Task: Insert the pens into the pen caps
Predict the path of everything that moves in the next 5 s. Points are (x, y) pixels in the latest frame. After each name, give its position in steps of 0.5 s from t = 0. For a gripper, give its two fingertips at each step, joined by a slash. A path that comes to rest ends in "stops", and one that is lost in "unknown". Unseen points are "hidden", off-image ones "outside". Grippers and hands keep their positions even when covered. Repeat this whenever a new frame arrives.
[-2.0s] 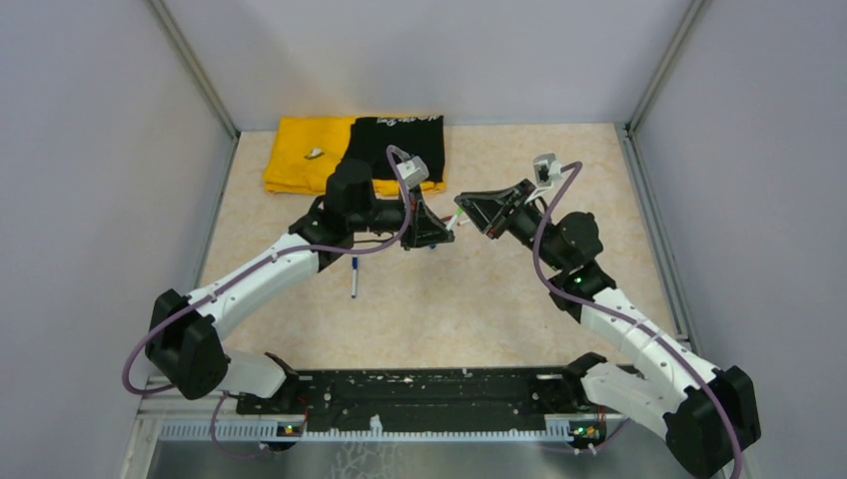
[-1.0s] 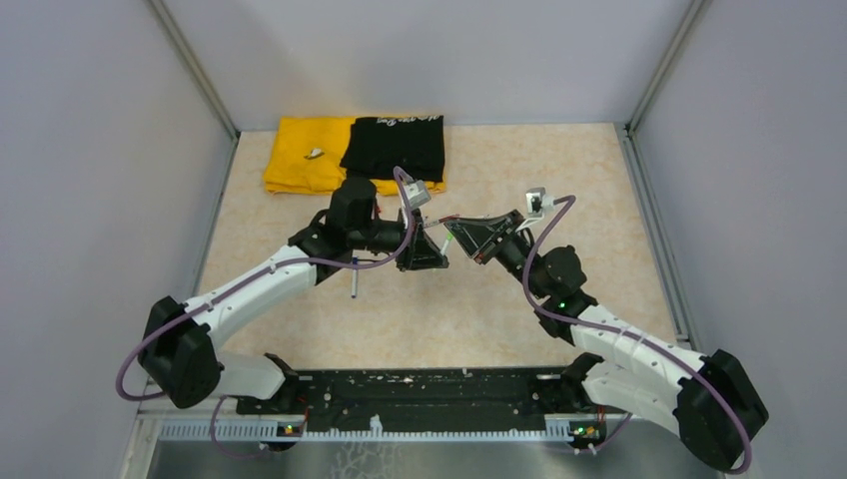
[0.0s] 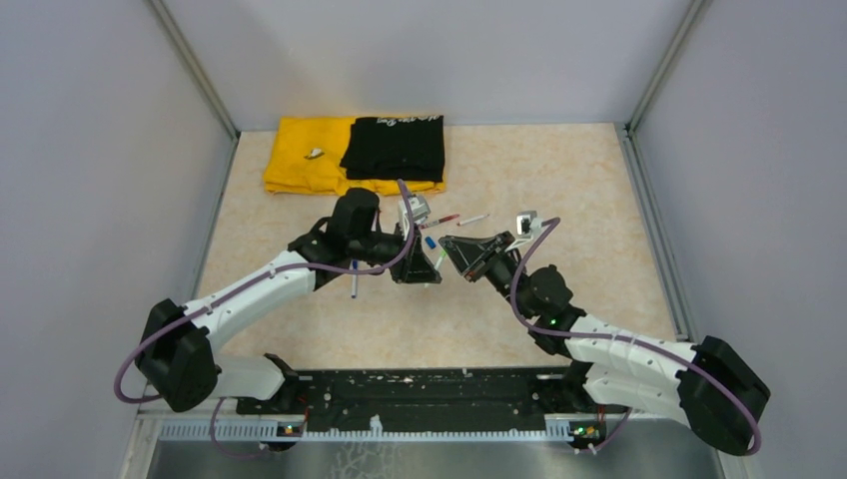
green pen cap: (443, 251) (442, 253) (441, 256) (441, 254) (437, 220) (432, 186) (431, 174) (433, 181) (432, 181) stops
white pen with green tip: (434, 270) (432, 272) (431, 273) (428, 269) (426, 240) (424, 211) (424, 201) (425, 206) stops
robot's left gripper: (440, 272)/(441, 273) (439, 270)/(440, 271) (441, 265)/(441, 267) (443, 261)/(443, 262) (446, 231)/(446, 233) (436, 194)/(437, 196) (437, 193)/(437, 195) (438, 199)/(438, 202) (437, 199)/(437, 201) (436, 199)/(437, 206) (435, 200)/(437, 209)
robot's right gripper: (439, 243)/(441, 242) (436, 245)/(438, 244) (433, 246)/(436, 245) (438, 251)/(441, 249) (437, 218)/(443, 215) (444, 241)/(455, 231) (416, 237)/(426, 227) (414, 221)/(418, 216) stops

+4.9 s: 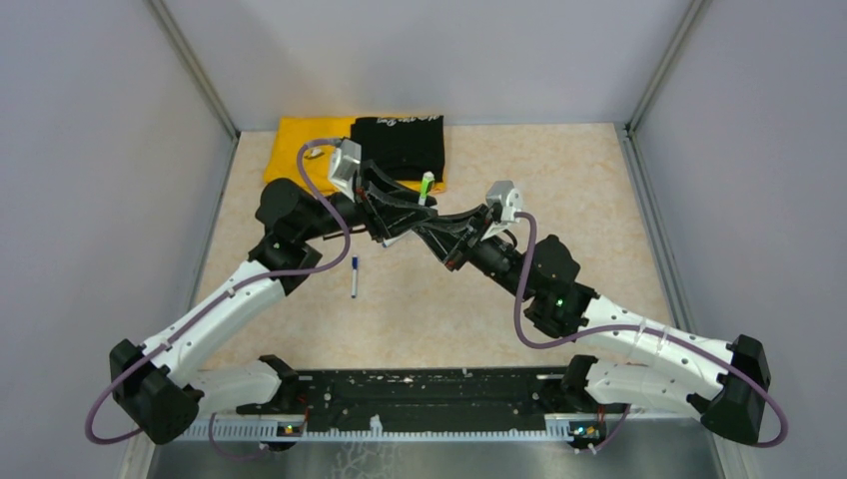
robot's right gripper: (412, 219)/(414, 217) (413, 219)/(415, 217) (440, 230)/(452, 219) (477, 244)/(500, 244) (473, 218)/(500, 216) (459, 158)/(479, 142) (428, 167)/(445, 152) (422, 177)/(437, 166) (425, 177)/(430, 173) (428, 172)/(430, 171) (431, 167)/(433, 165)

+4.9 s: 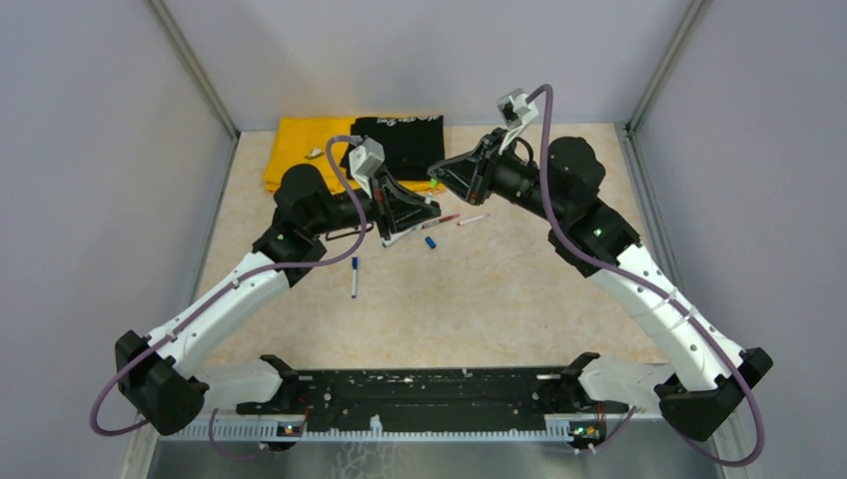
green pen cap: (434, 183) (433, 184) (433, 186) (433, 190) (434, 195) (436, 203) (435, 211) (433, 219) (428, 226) (423, 225) (420, 225)
white pen with green tip: (425, 208) (425, 208) (425, 209) (425, 211) (426, 215) (427, 220) (425, 228) (422, 236) (417, 243) stops
robot's left gripper: (440, 209)/(440, 209) (440, 209)/(440, 209) (440, 209)/(440, 209) (440, 211)/(440, 211) (440, 212)/(440, 212) (440, 215)/(440, 215) (438, 229)/(438, 229) (436, 235)/(436, 235) (432, 240)/(432, 240) stops
robot's right gripper: (431, 167)/(433, 165) (429, 170)/(431, 169) (429, 173)/(431, 171) (429, 177)/(431, 175) (429, 182)/(430, 180) (432, 191)/(434, 190) (431, 207)/(433, 206) (428, 216)/(430, 215) (424, 219)/(426, 217) (416, 210)/(418, 208) (414, 215)/(416, 212)

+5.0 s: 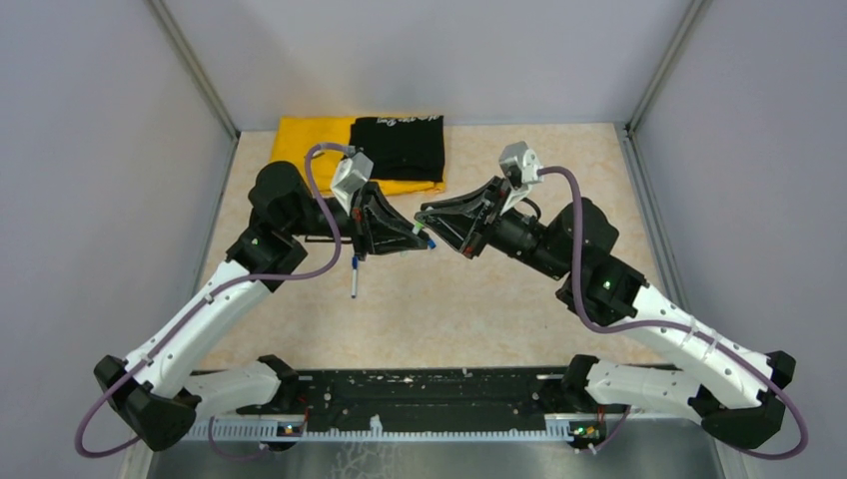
green pen cap: (420, 225) (419, 226) (418, 226) (422, 220) (440, 208) (443, 203) (428, 204) (437, 195) stops
white pen with green tip: (412, 239) (411, 239) (410, 239) (413, 233) (415, 222) (415, 216) (419, 217) (424, 213) stops
robot's left gripper: (427, 237)/(427, 237) (428, 239)/(428, 239) (427, 239)/(427, 239) (429, 235)/(429, 235) (432, 223)/(432, 223) (430, 217)/(430, 217) (436, 216)/(436, 216) stops
robot's right gripper: (414, 215)/(416, 212) (416, 215)/(417, 212) (411, 215)/(412, 212) (416, 209)/(418, 207) (433, 194)/(435, 192) (453, 186)/(455, 184) (422, 193)/(425, 191) (441, 178)/(444, 177) (433, 181)/(436, 179) stops

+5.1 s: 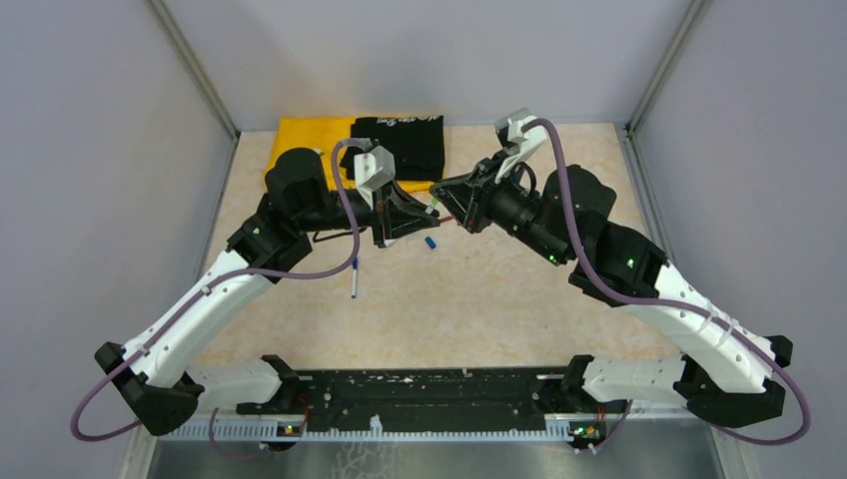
green pen cap: (435, 197) (434, 204) (433, 205) (425, 224) (417, 243) (413, 252) (416, 243) (420, 234) stops
white pen with green tip: (426, 214) (425, 218) (424, 221) (413, 239) (402, 257) (397, 265) (401, 256) (404, 247) stops
robot's left gripper: (440, 219)/(440, 219) (440, 222)/(440, 222) (439, 220)/(439, 220) (432, 232)/(432, 232) (417, 259)/(417, 259) (409, 274)/(409, 274) (421, 249)/(421, 249) (422, 250)/(422, 250) (423, 247)/(423, 247) (416, 260)/(416, 260) (419, 252)/(419, 252)
robot's right gripper: (435, 185)/(437, 183) (432, 191)/(435, 190) (430, 196)/(433, 195) (421, 211)/(423, 210) (414, 238)/(416, 237) (409, 252)/(411, 252) (418, 228)/(420, 228) (416, 227)/(418, 226) (416, 225)/(418, 225) (413, 237)/(415, 237) (416, 230)/(418, 230)

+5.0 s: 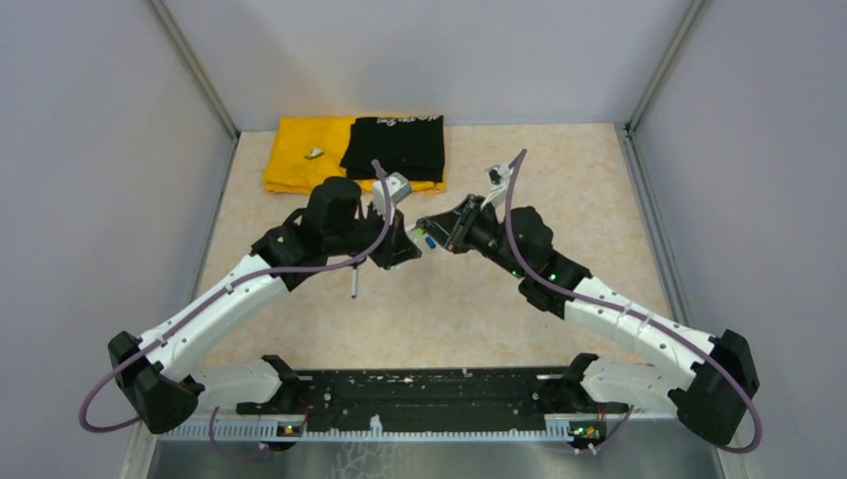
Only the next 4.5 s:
green pen cap: (420, 232) (431, 206) (438, 189) (439, 178) (414, 157) (414, 158) (414, 160) (412, 160) (417, 159) (426, 168)
white pen with green tip: (405, 246) (420, 224) (431, 209) (431, 203) (411, 187) (412, 189) (414, 191) (415, 191) (416, 190) (419, 196)
robot's left gripper: (420, 248)/(420, 248) (442, 200)/(442, 200) (447, 204)/(447, 204) (445, 201)/(445, 201) (429, 179)/(429, 179) (432, 184)/(432, 184) (433, 188)/(433, 188) (433, 188)/(436, 198) (434, 193)/(434, 193) (436, 199)/(436, 199)
robot's right gripper: (417, 226)/(419, 226) (431, 179)/(433, 178) (434, 180)/(439, 178) (429, 193)/(445, 185) (444, 233)/(458, 222) (412, 214)/(424, 201) (406, 210)/(407, 209) (407, 210)/(408, 209) (408, 223)/(419, 209) (447, 158)/(465, 145)

